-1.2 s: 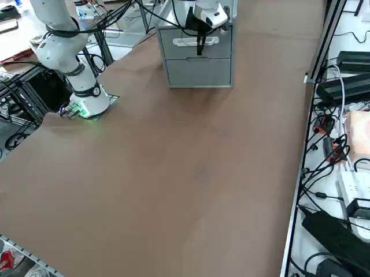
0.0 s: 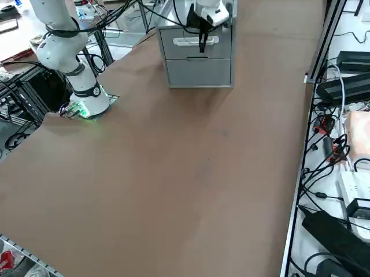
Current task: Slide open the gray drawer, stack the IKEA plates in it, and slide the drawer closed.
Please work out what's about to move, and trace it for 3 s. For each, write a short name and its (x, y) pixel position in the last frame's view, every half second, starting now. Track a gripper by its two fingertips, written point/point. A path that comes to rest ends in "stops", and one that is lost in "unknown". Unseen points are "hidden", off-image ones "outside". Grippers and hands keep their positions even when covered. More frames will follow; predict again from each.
gripper: (202, 49)/(202, 49) (204, 51)/(204, 50) (196, 48)/(200, 39) (191, 33)/(198, 21) (178, 25)/(188, 13) (160, 26)/(171, 14) (156, 30)/(168, 17)

